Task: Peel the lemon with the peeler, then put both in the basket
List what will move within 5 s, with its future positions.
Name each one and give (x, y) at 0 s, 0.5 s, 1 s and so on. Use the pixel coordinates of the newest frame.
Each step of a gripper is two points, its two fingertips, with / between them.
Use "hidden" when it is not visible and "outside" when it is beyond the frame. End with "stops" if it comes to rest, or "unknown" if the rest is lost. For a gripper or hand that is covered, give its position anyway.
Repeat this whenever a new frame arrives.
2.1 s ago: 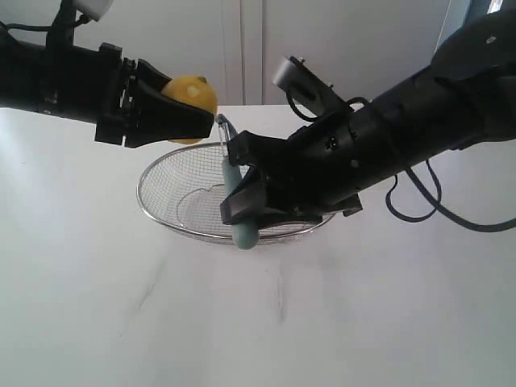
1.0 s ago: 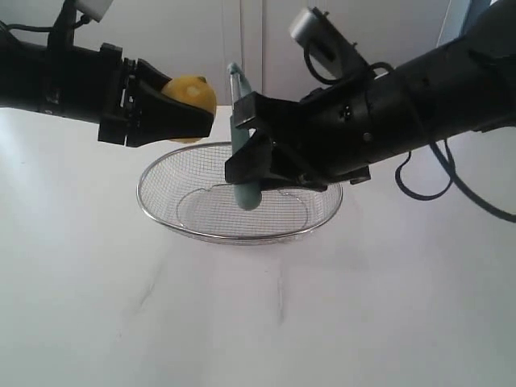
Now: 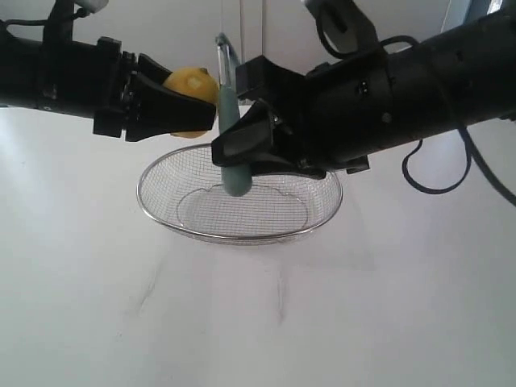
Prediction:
teal peeler: (231, 115) (243, 152) (229, 163) (227, 140) (236, 126) (241, 159) (237, 168) (228, 160) (239, 115) (289, 135) (289, 155)
robot's left gripper: (211, 103)/(219, 118) (210, 101)/(219, 116) (201, 93)/(217, 107) (201, 92)/(217, 106) (206, 96)/(219, 109) (215, 104)/(218, 119) (216, 106)/(217, 120) (214, 110)/(216, 125) stops
robot's right gripper: (214, 153)/(236, 164) (229, 193)/(250, 201) (213, 197)/(235, 207) (208, 162)/(229, 174) (224, 162)/(246, 171) (234, 191)/(256, 197) (223, 210)/(245, 218) (210, 189)/(231, 200) (220, 150)/(241, 161) (276, 175)/(299, 177) (283, 191)/(305, 189)

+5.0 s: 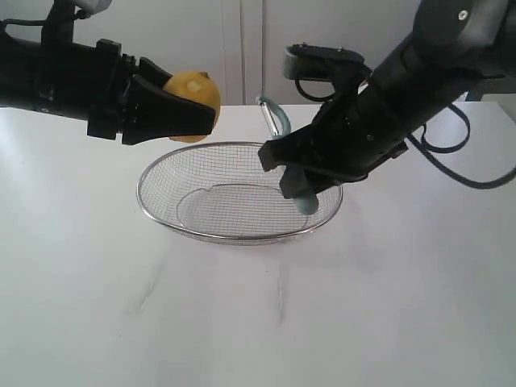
teal peeler: (289, 155) (300, 163) (296, 165) (282, 179) (273, 189) (271, 184) (270, 188) (268, 190) (266, 192) stops
robot's right gripper: (283, 191)/(305, 189) (303, 195)/(322, 188) (299, 190)/(317, 182) (296, 209)/(308, 197) (289, 214)/(299, 202) (285, 204)/(295, 193) (283, 211)/(293, 200) (280, 205)/(289, 194) (282, 215)/(290, 203) stops

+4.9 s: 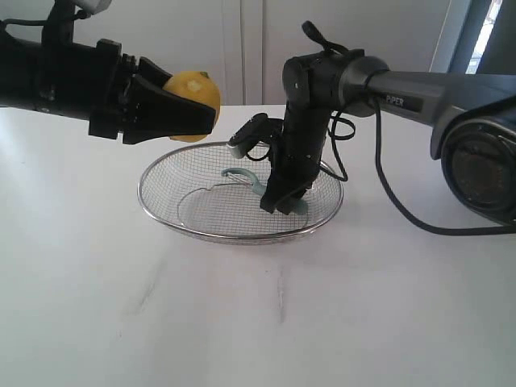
yellow lemon: (190, 106) (190, 106) (190, 106) (189, 103) (189, 106) (181, 122) (179, 140) (178, 159) (185, 179) (189, 189) (192, 197)
robot's left gripper: (212, 108)/(218, 122) (212, 108)/(218, 122) (212, 108)/(218, 122) (207, 105)/(218, 117) (206, 109)/(218, 119) (192, 126)/(210, 132) (167, 154)/(194, 169) (159, 146)/(189, 160) (182, 177)/(210, 195) (187, 186)/(214, 209) (187, 192)/(215, 215)
robot's right gripper: (282, 212)/(291, 201) (280, 214)/(292, 198) (283, 192)/(299, 177) (294, 179)/(294, 179) (309, 140)/(309, 140) (363, 112)/(363, 112) (370, 112)/(370, 112) stops

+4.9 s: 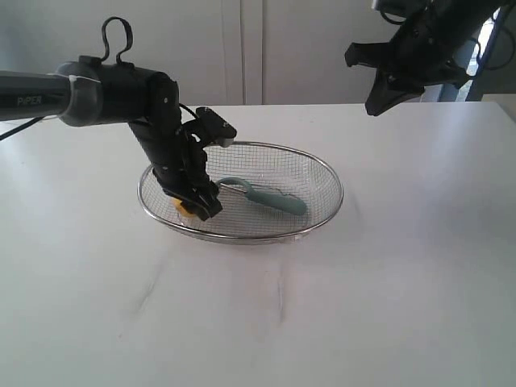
robot's left gripper: (187, 193)/(215, 215) (188, 192)/(215, 214) (187, 192)/(215, 215) (185, 190)/(217, 217) (182, 180)/(215, 207) (174, 158)/(205, 181) (177, 166)/(181, 168) (124, 167)/(127, 168) (83, 164)/(86, 165) (86, 155)/(89, 156) (57, 157)/(60, 157)

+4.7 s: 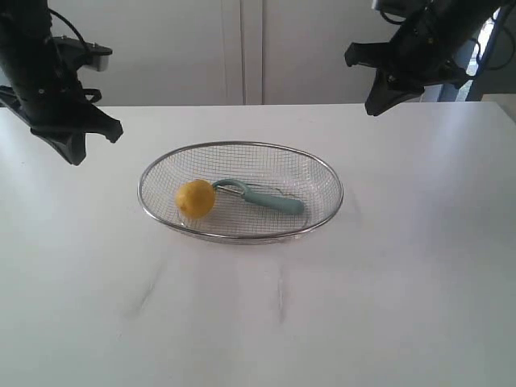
robot's left gripper: (78, 158)/(81, 159) (46, 156)/(49, 156) (11, 134)/(14, 133) outside outside outside outside outside outside stops

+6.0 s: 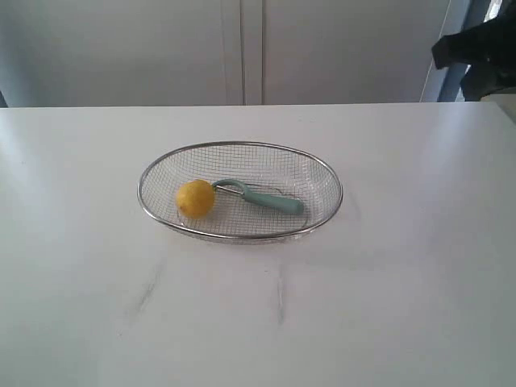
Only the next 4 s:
robot's right gripper: (467, 93)/(467, 93) outside outside outside outside outside outside outside outside

